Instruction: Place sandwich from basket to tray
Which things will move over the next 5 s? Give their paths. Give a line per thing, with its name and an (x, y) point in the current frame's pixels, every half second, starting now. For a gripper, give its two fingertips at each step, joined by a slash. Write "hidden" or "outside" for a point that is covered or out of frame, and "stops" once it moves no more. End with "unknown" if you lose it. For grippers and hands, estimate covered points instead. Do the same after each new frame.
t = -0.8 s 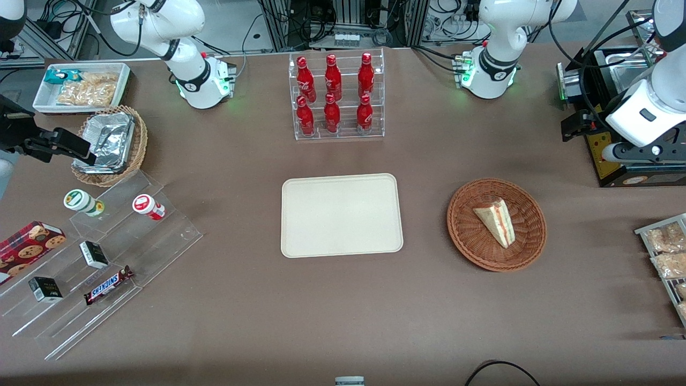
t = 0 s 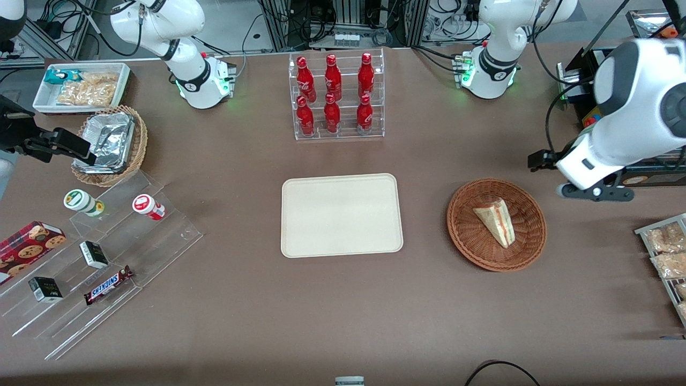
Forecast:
triangular sandwich: (496, 222) (496, 222) (496, 222) (496, 222) (495, 224) (482, 221) (416, 219) (375, 216) (346, 214) stops
gripper: (533, 169)/(572, 171) (508, 190)/(541, 192) (495, 203)/(522, 192) (487, 216)/(511, 201) (492, 217)/(501, 211) (480, 209)/(484, 207) (417, 202)/(422, 201) (364, 202)/(368, 201) (343, 200)/(347, 199) (336, 202)/(349, 200) (343, 198)/(373, 192)

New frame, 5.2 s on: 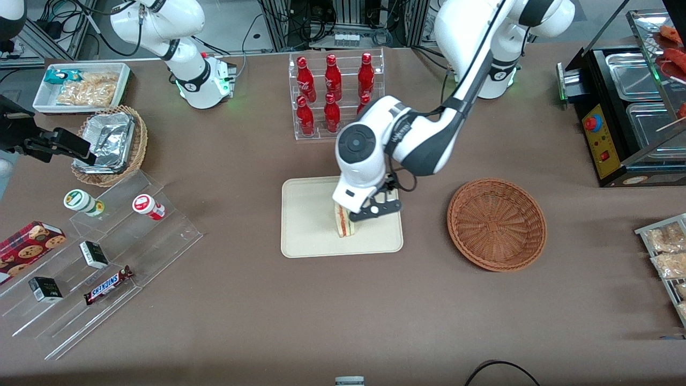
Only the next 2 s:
gripper: (358, 201)/(388, 192) (422, 210)/(455, 204) (474, 194)/(510, 191) (531, 165)/(570, 165) (567, 146)/(611, 147)

